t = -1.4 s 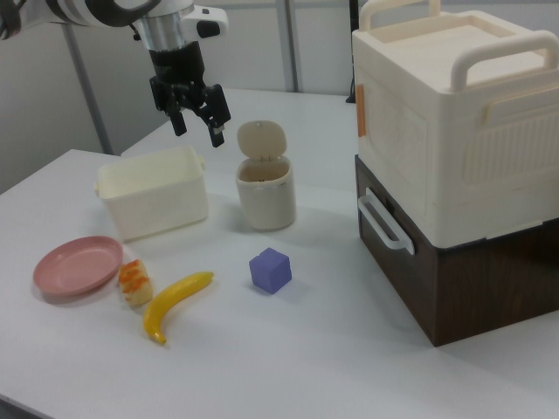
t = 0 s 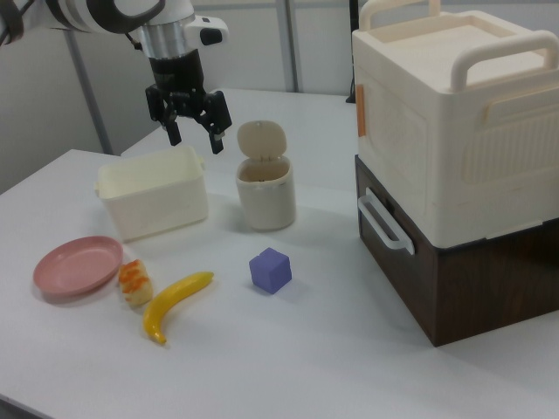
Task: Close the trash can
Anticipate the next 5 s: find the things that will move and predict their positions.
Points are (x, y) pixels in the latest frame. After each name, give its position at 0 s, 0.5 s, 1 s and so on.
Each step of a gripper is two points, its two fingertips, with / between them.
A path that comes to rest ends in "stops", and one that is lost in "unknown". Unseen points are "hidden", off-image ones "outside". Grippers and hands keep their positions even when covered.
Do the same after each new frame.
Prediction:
gripper: (217, 151)/(179, 144) (219, 149)/(182, 140) (219, 148)/(184, 139) (218, 149)/(184, 140) (237, 139)/(234, 138) (248, 100)/(248, 100) (267, 113)/(267, 113) (264, 114)/(263, 114) (254, 100)/(254, 100) (250, 105)/(250, 104) (260, 126)/(260, 126)

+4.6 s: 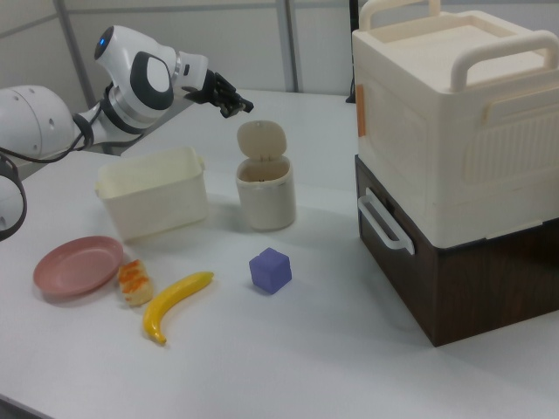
small cream trash can: (266, 180) (266, 185) (266, 185) (266, 183) (266, 181) (265, 183) (265, 188) stops
gripper: (252, 108)/(252, 108) (261, 133)/(261, 133) (259, 170)/(259, 169) (260, 92)/(260, 91) (268, 115)/(267, 115) (275, 158)/(275, 158) (274, 178)/(274, 178) (265, 178)/(264, 177) (255, 152)/(251, 146) (225, 134)/(202, 124) (213, 139)/(176, 125)

